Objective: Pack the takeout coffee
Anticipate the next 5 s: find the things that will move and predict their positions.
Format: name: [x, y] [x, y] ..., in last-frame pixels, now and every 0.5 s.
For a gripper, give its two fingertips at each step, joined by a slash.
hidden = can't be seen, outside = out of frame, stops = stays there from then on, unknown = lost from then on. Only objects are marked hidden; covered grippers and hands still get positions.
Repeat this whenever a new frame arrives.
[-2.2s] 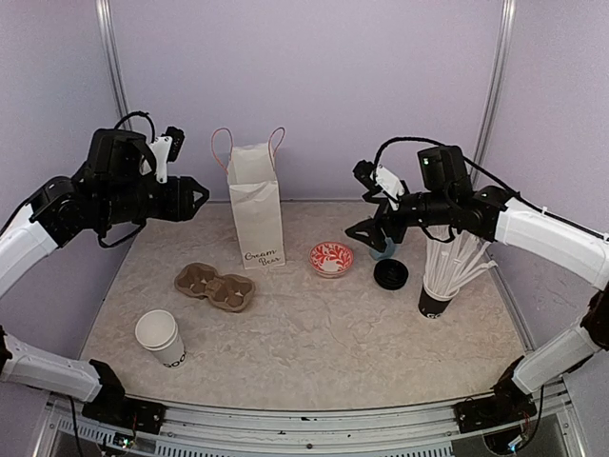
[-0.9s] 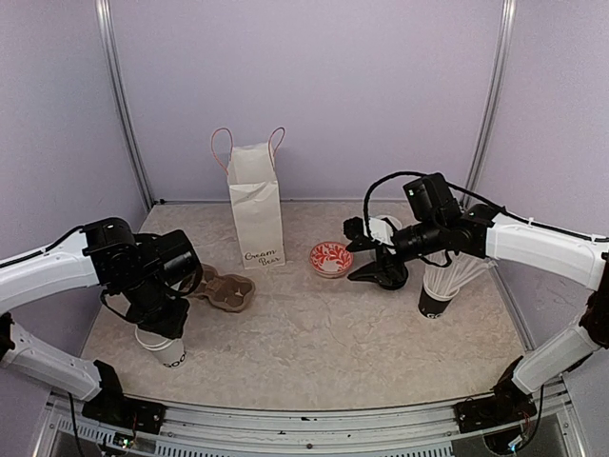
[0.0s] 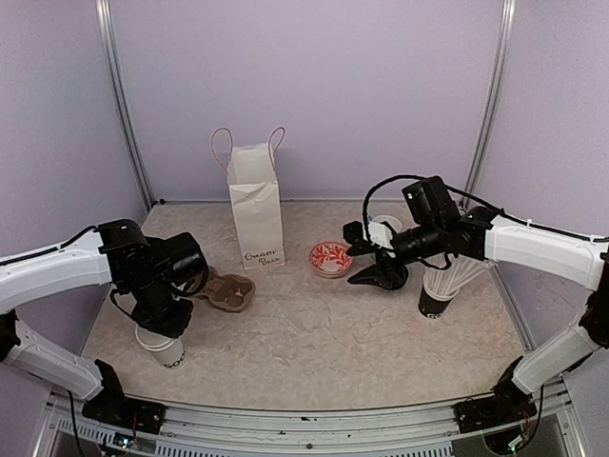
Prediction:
outer white paper cup: [163, 343] [204, 326] [269, 298] [287, 307] [298, 319] [296, 317] [287, 318] [284, 314] [289, 301] [297, 293] [299, 299]
inner white paper cup: [160, 337] [199, 321] [263, 295] [275, 295] hidden hidden hidden [276, 308] [282, 298] [289, 291] [284, 295]
robot's left gripper: [173, 334]/[178, 335] [190, 319]/[192, 319] [261, 293]/[262, 294] [284, 305]/[286, 305] [297, 318]/[299, 319] [302, 316]/[304, 316] [295, 317]/[296, 317] [290, 316]/[292, 316] [265, 284]/[266, 285] [281, 289]/[282, 290] [279, 290]/[280, 290]
robot's right gripper: [349, 282]/[348, 255] [346, 285]/[345, 258] [327, 275]/[329, 255] [311, 273]/[317, 262] [306, 294]/[312, 284] [305, 300]/[311, 291] [309, 310]/[321, 302] [326, 317]/[321, 292] [332, 327]/[320, 295] [316, 330]/[305, 300] [315, 326]/[307, 305]

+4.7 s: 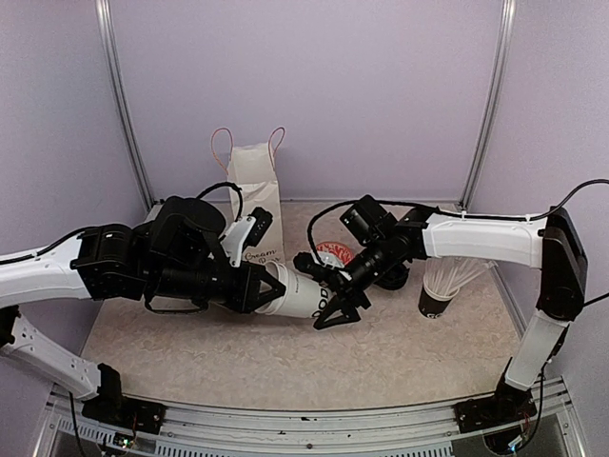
outer white paper cup: [300, 295] [298, 302] [301, 313] [306, 321] [306, 322] [303, 315] [290, 279] [297, 276] [298, 278] [299, 279] [275, 300]
inner white paper cup: [291, 293] [278, 297] [230, 286] [170, 299] [144, 321] stops
robot's left gripper: [281, 289]/[282, 290] [276, 293]/[277, 293] [215, 255]/[216, 255] [167, 295]/[168, 295] [152, 307]/[154, 307] [152, 291]/[170, 291] [235, 245]/[248, 250] [285, 266]/[296, 273] [276, 259]/[292, 268] [292, 278]/[296, 281] [273, 294]/[274, 295]
robot's right gripper: [315, 327]/[306, 302] [315, 329]/[307, 308] [326, 346]/[317, 326] [330, 350]/[318, 332] [331, 350]/[318, 333] [330, 349]/[317, 332] [312, 310]/[306, 293] [313, 309]/[308, 293] [314, 310]/[309, 294] [314, 311]/[309, 294] [328, 314]/[329, 290]

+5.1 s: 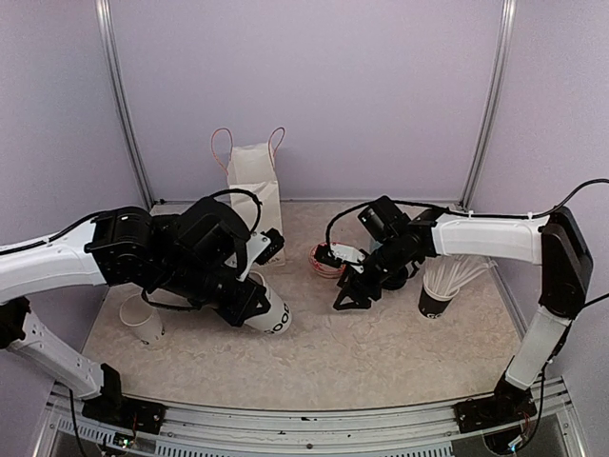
outer white paper cup: [265, 308] [282, 336] [287, 342] stops
black plastic cup lid: [391, 273] [391, 273] [391, 273] [391, 274] [390, 274] [390, 274] [383, 269] [358, 248] [341, 213] stops
robot's left gripper: [266, 308]/[267, 309] [289, 340]/[291, 341] [297, 346]/[303, 353] [305, 336]/[317, 349] [302, 322]/[316, 336] [299, 322]/[312, 336] [296, 316]/[309, 329] [274, 251]/[302, 269] [291, 216]/[322, 242] [321, 212]/[350, 241] [323, 210]/[351, 240]
robot's right gripper: [336, 307]/[340, 286] [351, 290]/[359, 275] [367, 284]/[375, 272] [377, 281]/[383, 271] [381, 283]/[385, 276] [382, 286]/[385, 283] [381, 282]/[382, 281] [352, 257]/[353, 255] [354, 222]/[352, 221] [354, 227]/[352, 226] [354, 231]/[352, 230]

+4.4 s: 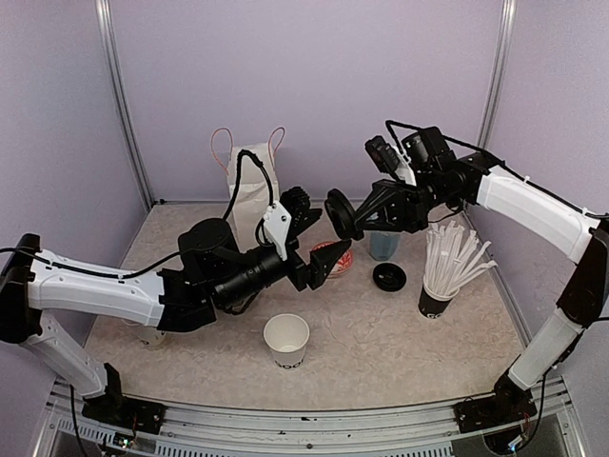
black plastic cup lid: [341, 214] [339, 217] [337, 220] [330, 224] [309, 257] [286, 323] [286, 327] [285, 332] [288, 333] stops
robot's left gripper: [321, 213]/[349, 242] [323, 210]/[351, 240] [323, 208]/[352, 240] [314, 213]/[342, 237] [288, 265]/[315, 288] [268, 312]/[297, 335] [271, 308]/[300, 330] [268, 315]/[296, 338] [271, 317]/[298, 340] [277, 318]/[306, 342] [266, 303]/[305, 328]
robot's right gripper: [355, 225]/[353, 224] [354, 230]/[352, 229] [353, 232]/[351, 232] [353, 239]/[340, 231] [347, 250]/[345, 240] [340, 277]/[342, 267] [340, 281]/[342, 272] [339, 281]/[341, 271] [340, 283]/[342, 273] [340, 285]/[342, 275] [343, 290]/[344, 281]

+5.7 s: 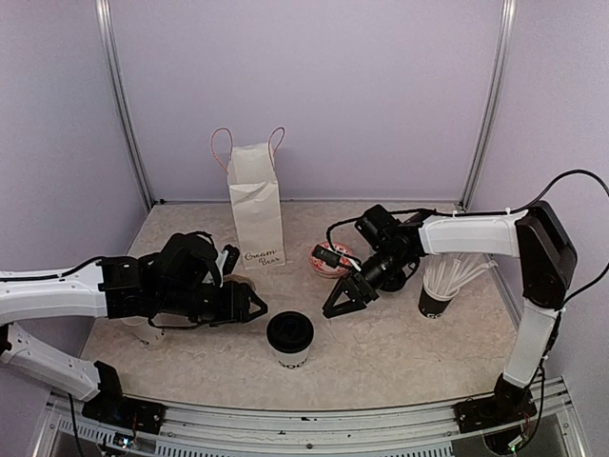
outer white paper cup: [290, 344] [290, 344] [291, 345] [291, 345] [292, 346] [288, 350] [283, 353] [280, 352] [274, 349] [275, 349] [279, 347]
black plastic cup lid: [290, 331] [290, 331] [291, 332] [291, 334] [291, 335] [287, 338] [282, 342] [279, 340] [272, 337] [273, 337] [278, 335]
robot's left gripper: [245, 312]/[266, 308] [254, 320]/[267, 317] [260, 322]/[271, 319] [262, 326]/[274, 323] [262, 330]/[274, 327] [272, 302]/[294, 299] [265, 315]/[294, 317] [253, 331]/[278, 332] [241, 323]/[261, 320] [238, 330]/[253, 327] [235, 328]/[249, 324]
robot's right gripper: [326, 315]/[325, 311] [321, 322]/[322, 318] [315, 317]/[315, 315] [312, 327]/[312, 325] [310, 328]/[312, 326] [314, 331]/[314, 328] [320, 339]/[319, 332] [301, 336]/[302, 328] [308, 324]/[310, 318] [298, 348]/[298, 342] [297, 307]/[301, 302]

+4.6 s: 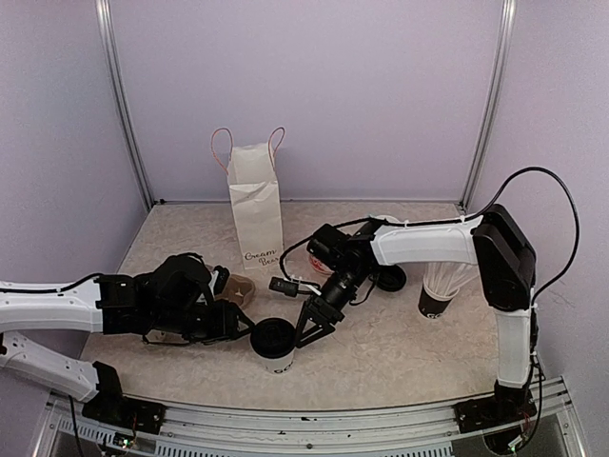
robot's left gripper: [238, 331]/[254, 327] [234, 328]/[249, 323] [243, 328]/[261, 322] [255, 329]/[270, 325] [257, 328]/[271, 324] [272, 314]/[291, 314] [254, 292]/[278, 288] [241, 347]/[255, 339] [242, 348]/[253, 341] [247, 347]/[258, 340] [249, 348]/[259, 342]
robot's right gripper: [296, 346]/[297, 339] [298, 307]/[301, 302] [304, 323]/[306, 319] [298, 325]/[300, 320] [299, 330]/[300, 327] [304, 350]/[304, 345] [315, 344]/[314, 338] [305, 315]/[306, 312] [299, 325]/[299, 322] [297, 326]/[298, 324] [298, 328]/[300, 328]

